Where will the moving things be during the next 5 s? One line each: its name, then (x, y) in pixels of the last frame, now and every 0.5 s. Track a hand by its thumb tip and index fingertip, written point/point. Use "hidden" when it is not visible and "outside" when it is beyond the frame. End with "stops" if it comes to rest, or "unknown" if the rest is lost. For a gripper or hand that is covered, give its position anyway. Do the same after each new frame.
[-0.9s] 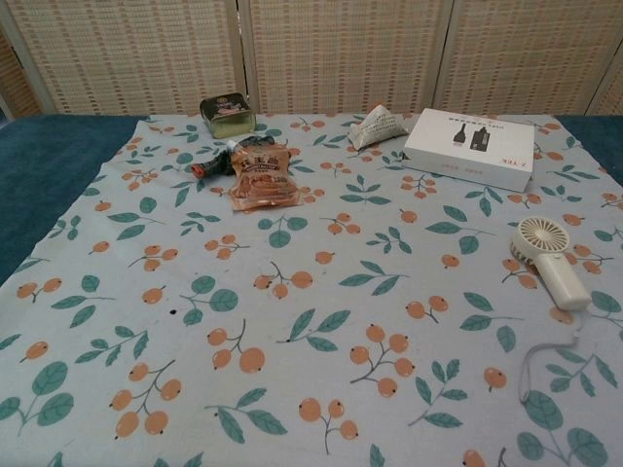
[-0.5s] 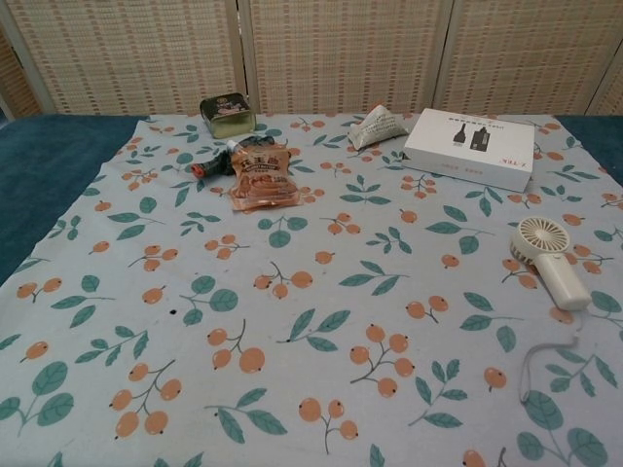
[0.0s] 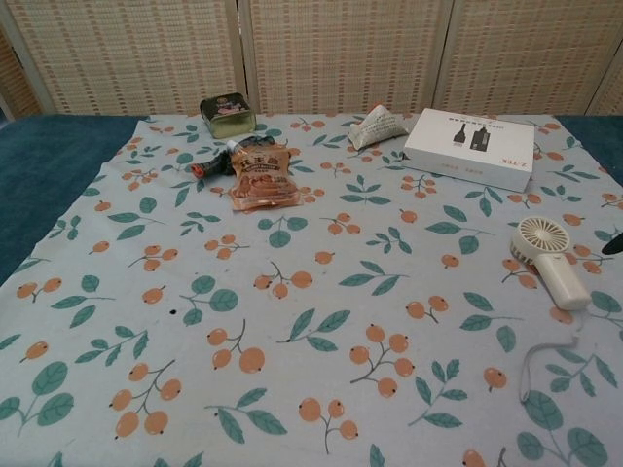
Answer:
black robot hand: (621, 287)/(602, 252) (621, 280)/(580, 247) (621, 280)/(576, 245) (618, 280)/(567, 247) (615, 281)/(562, 250) (613, 283)/(561, 252) (610, 284)/(557, 254) (609, 287)/(557, 255) (612, 288)/(560, 256) (621, 246)/(575, 216) outside

